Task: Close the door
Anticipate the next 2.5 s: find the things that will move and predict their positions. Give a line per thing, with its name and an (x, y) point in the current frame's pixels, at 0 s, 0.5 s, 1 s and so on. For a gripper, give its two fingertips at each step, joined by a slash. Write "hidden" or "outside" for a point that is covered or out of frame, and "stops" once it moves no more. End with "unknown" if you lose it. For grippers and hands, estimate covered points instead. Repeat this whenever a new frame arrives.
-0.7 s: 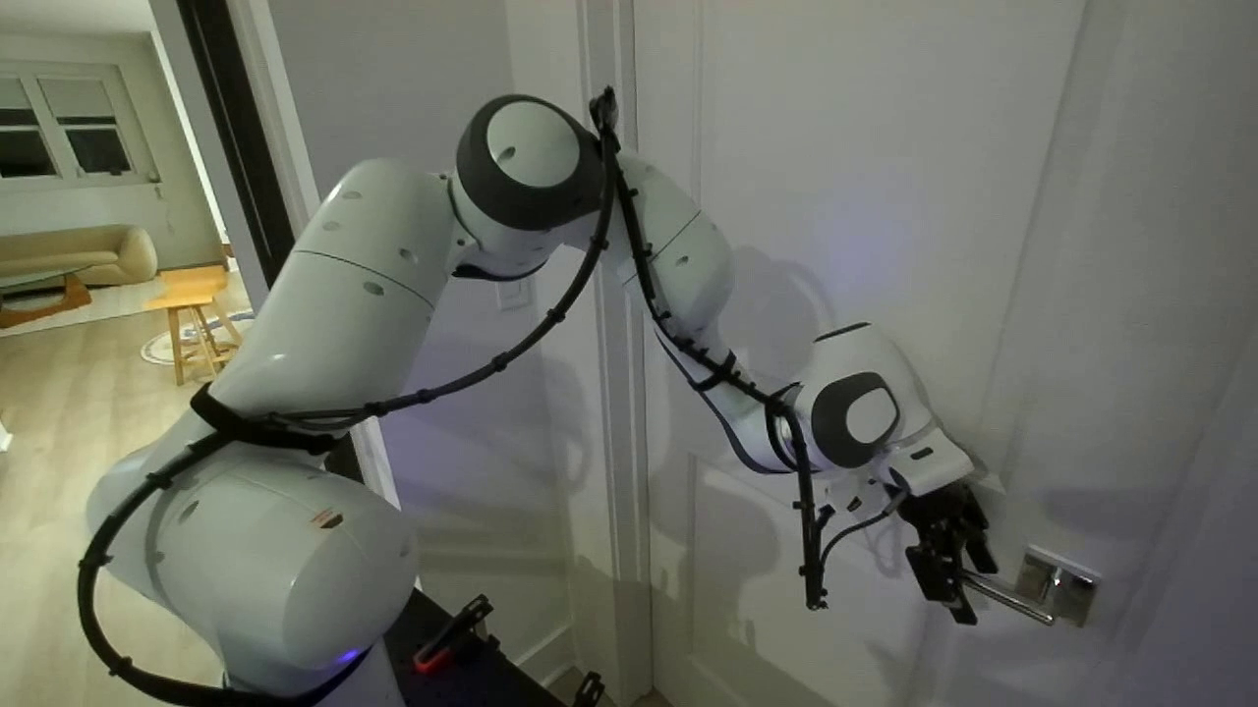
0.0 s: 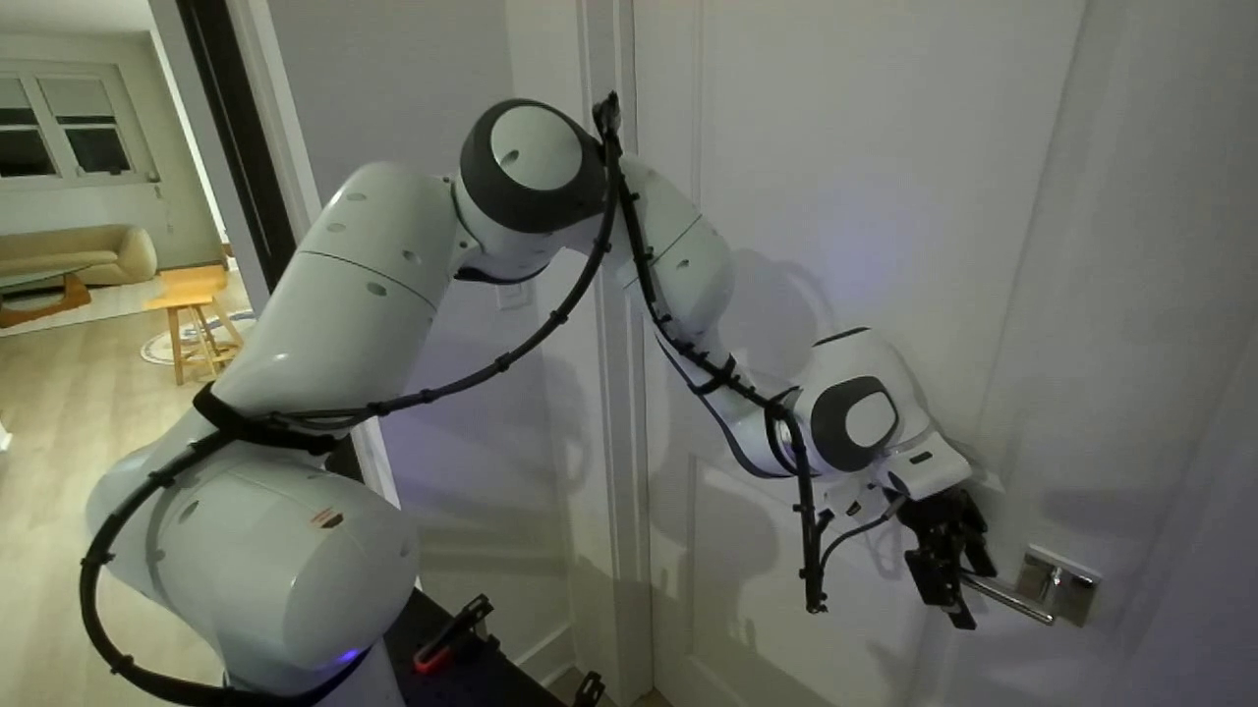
gripper: (968, 621)/(986, 572) (990, 586)/(1001, 531) (978, 568)/(990, 514) (940, 539)/(942, 491) (908, 513)/(900, 475) (896, 502)/(877, 466)

